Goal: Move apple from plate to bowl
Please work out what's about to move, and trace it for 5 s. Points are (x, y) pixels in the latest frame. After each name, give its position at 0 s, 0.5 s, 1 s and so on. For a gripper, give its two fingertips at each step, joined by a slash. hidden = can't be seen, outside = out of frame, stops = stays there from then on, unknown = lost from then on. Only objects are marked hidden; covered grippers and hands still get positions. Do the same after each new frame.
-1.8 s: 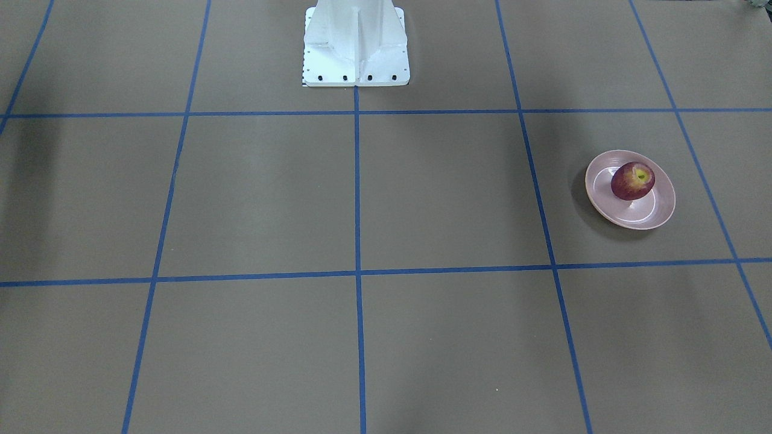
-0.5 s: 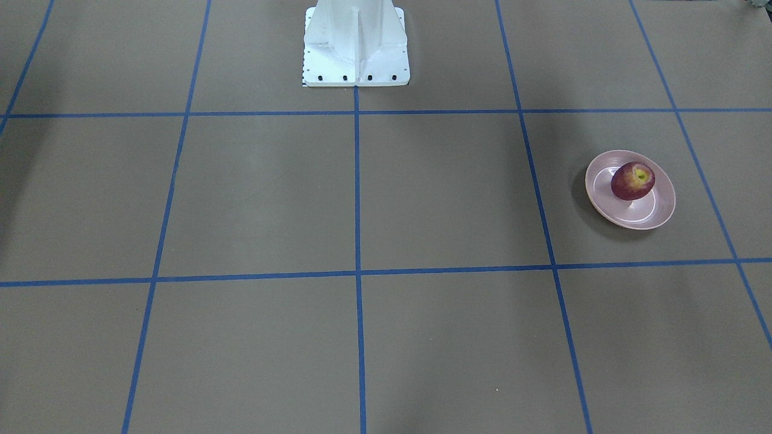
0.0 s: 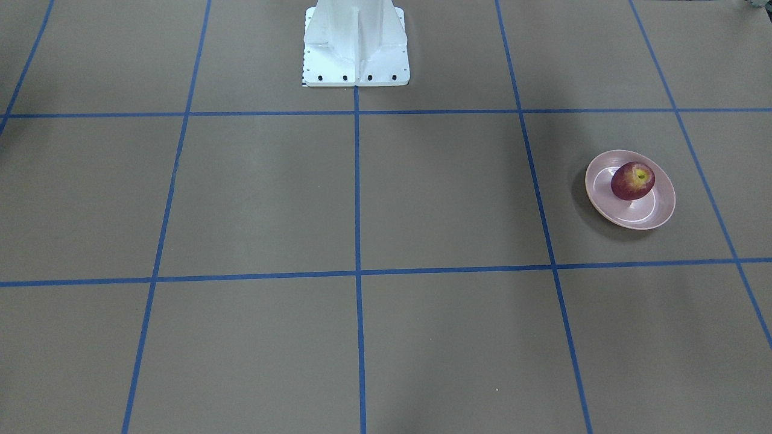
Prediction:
small pink bowl: hidden hidden hidden hidden hidden hidden (28, 225) (140, 223) (257, 220) (350, 218) (354, 218)
robot's right gripper: outside outside outside outside outside outside outside (150, 229)/(148, 229) (275, 211)/(273, 211) (334, 217)/(332, 216) (343, 214)/(340, 213)

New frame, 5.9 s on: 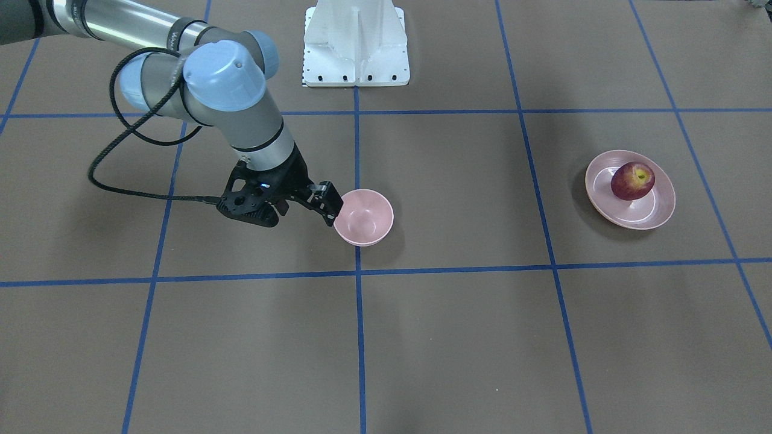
red apple: (632, 181) (632, 181) (632, 181) (632, 181) (632, 181) (632, 181) (632, 181) (632, 181) (632, 181) (601, 184) (561, 189)
robot's left gripper: outside outside outside outside (761, 177)/(715, 165) (695, 182)/(653, 169) (660, 186)/(621, 174) (655, 191)/(617, 179) (649, 191)/(615, 180) (636, 187)/(605, 176) (601, 198)/(567, 190)
robot's right gripper: (333, 229)/(291, 221) (228, 256)/(179, 254) (59, 266)/(5, 274) outside outside stops

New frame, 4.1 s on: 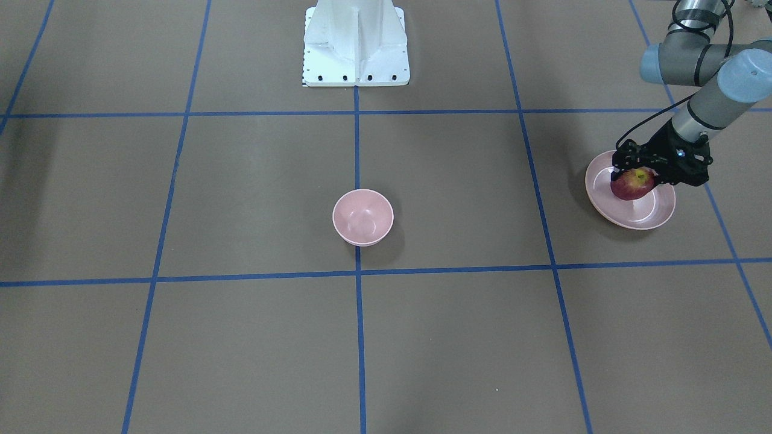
red apple: (632, 181) (592, 185) (551, 190) (499, 194) (437, 200) (374, 205) (361, 210) (362, 216) stops
robot's left gripper: (646, 190)/(615, 180) (630, 190)/(599, 179) (588, 200)/(553, 193) (497, 189)/(459, 187) (425, 187)/(387, 187) (382, 200)/(345, 202) (377, 215)/(341, 217) (380, 218)/(344, 221) (385, 219)/(343, 222) (389, 216)/(345, 217) (471, 218)/(424, 213)

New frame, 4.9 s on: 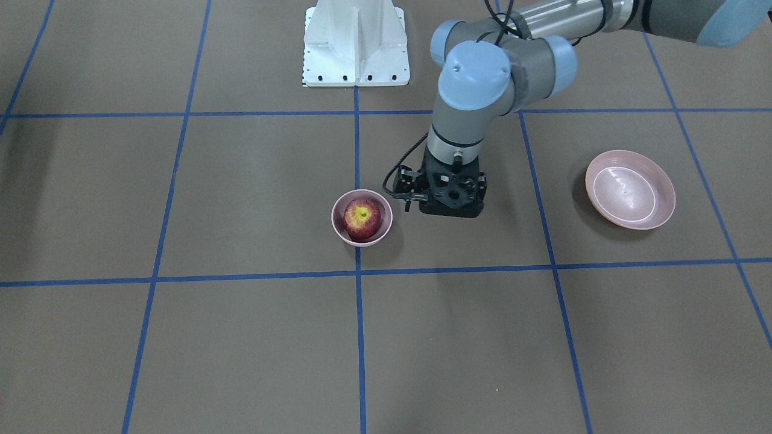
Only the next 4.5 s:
robot's left gripper: (458, 217)/(411, 212) (590, 233)/(539, 222) (736, 227)/(682, 212) outside outside outside outside outside outside outside

